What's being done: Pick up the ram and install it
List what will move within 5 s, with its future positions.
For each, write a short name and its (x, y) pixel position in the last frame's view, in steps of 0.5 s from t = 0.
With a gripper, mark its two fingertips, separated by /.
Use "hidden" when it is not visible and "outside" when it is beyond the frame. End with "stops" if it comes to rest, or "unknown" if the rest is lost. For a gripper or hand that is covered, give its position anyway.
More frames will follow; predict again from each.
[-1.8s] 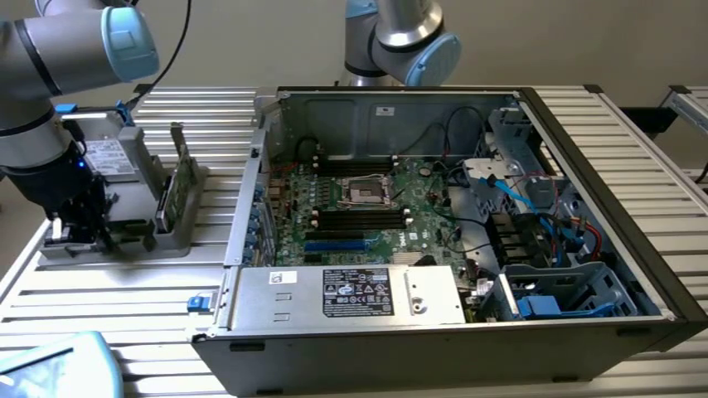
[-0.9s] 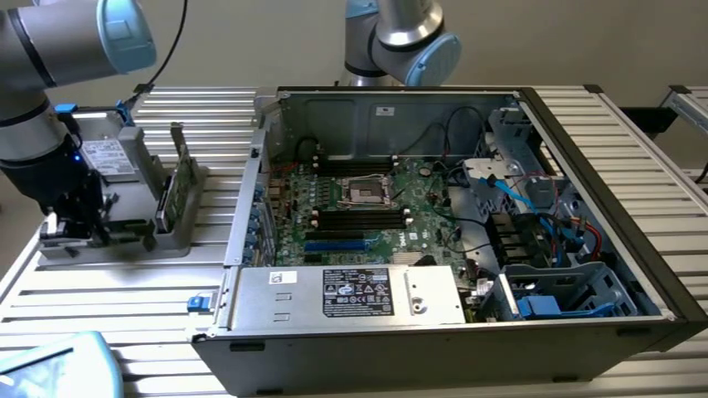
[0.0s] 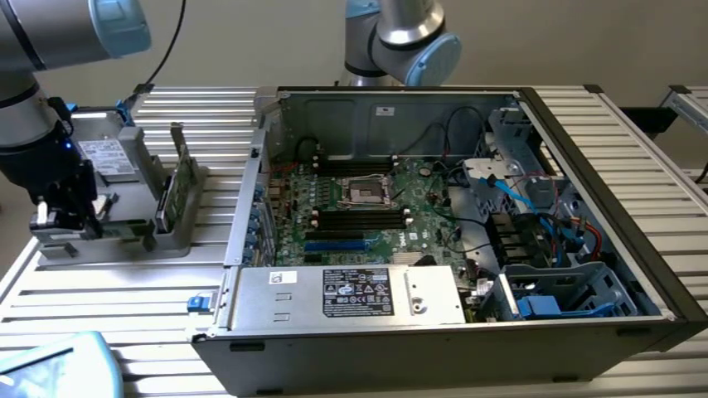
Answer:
green RAM stick: (82, 231) (76, 223) (73, 214) (76, 205) (80, 195) (82, 187) (86, 178) (92, 166) (98, 157) (107, 150) (117, 145)
gripper: (91, 233)/(91, 235) (84, 223)/(83, 225) (82, 213)/(81, 215) (85, 203)/(85, 205) (90, 194)/(90, 196) (96, 185)/(95, 187) (101, 175)/(100, 177) (106, 166)/(105, 168) (113, 158)/(112, 160) (122, 151)/(121, 153) (133, 144)/(132, 146)

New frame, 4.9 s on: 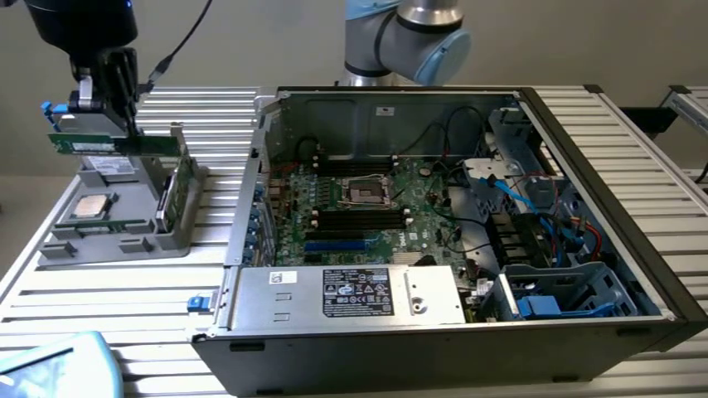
green RAM stick: (115, 145) (123, 144) (131, 142) (140, 142) (149, 142) (161, 142) (173, 141) (186, 140) (199, 140) (212, 140) (226, 139)
gripper: (131, 145)/(130, 147) (140, 141)/(140, 143) (148, 141)/(148, 143) (156, 141)/(155, 143) (165, 141)/(164, 143) (176, 141)/(176, 143) (189, 141)/(188, 143) (201, 141)/(201, 143) (214, 141)/(214, 143) (227, 140)/(226, 142) (240, 140)/(240, 142)

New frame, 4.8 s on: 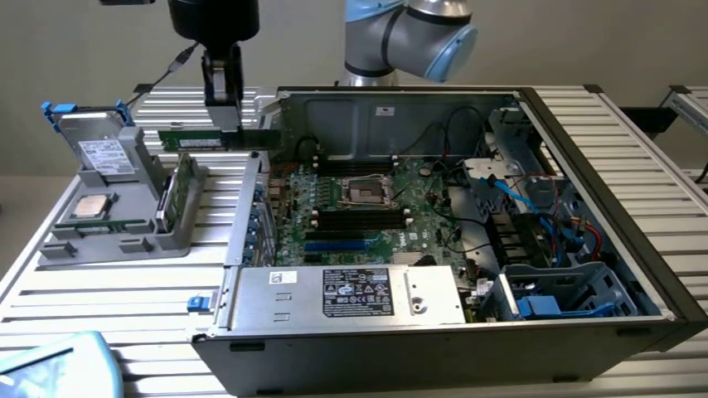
green RAM stick: (220, 139) (234, 139) (248, 139) (263, 139) (277, 139) (292, 138) (308, 138) (326, 138) (342, 138) (348, 140) (353, 143)
gripper: (235, 140)/(235, 142) (248, 140)/(248, 142) (262, 140)/(262, 142) (276, 140)/(276, 142) (290, 140)/(290, 142) (304, 140)/(305, 141) (319, 139)/(320, 141) (336, 139)/(337, 141) (353, 139)/(354, 141) (360, 140)/(361, 142) (363, 144)/(364, 146)

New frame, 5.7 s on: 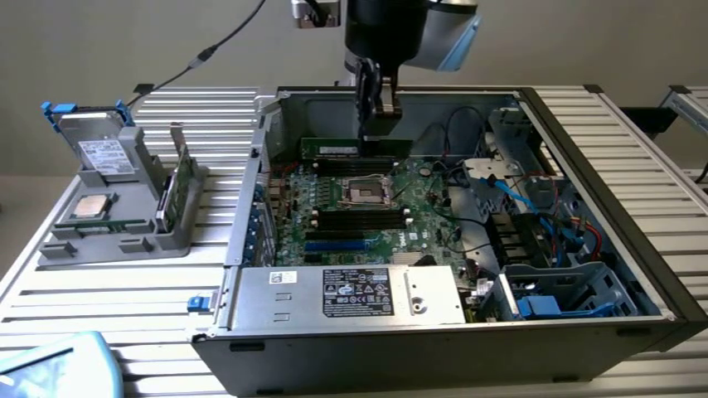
green RAM stick: (356, 148) (361, 150) (365, 150) (367, 150) (369, 151) (371, 154) (371, 159) (371, 163) (370, 168) (368, 172) (367, 176)
gripper: (366, 149)/(367, 151) (370, 151)/(371, 153) (374, 152)/(375, 153) (377, 151)/(377, 152) (378, 151)/(379, 153) (381, 154)/(381, 156) (381, 158)/(382, 160) (380, 164)/(380, 165) (378, 169)/(379, 170) (377, 173)/(377, 175) (375, 178)/(376, 179)

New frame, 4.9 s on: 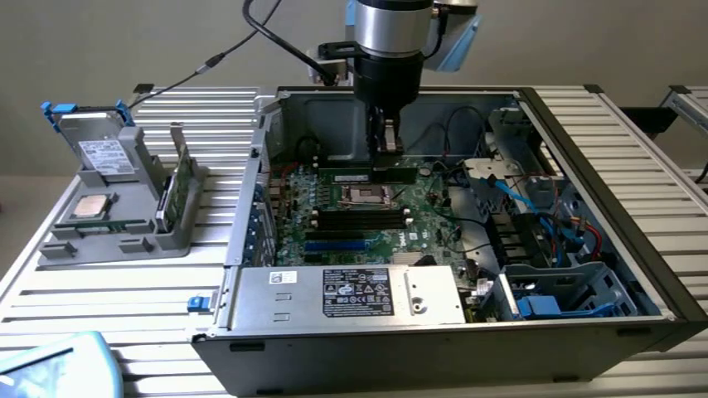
green RAM stick: (367, 176) (366, 179) (365, 182) (364, 185) (363, 188) (361, 192) (360, 197) (360, 200) (360, 202) stops
gripper: (376, 177)/(376, 179) (374, 181)/(374, 182) (373, 184)/(373, 185) (372, 186)/(372, 188) (371, 189)/(371, 191) (368, 193)/(368, 195) (366, 197)/(367, 199) (366, 202)/(367, 204) stops

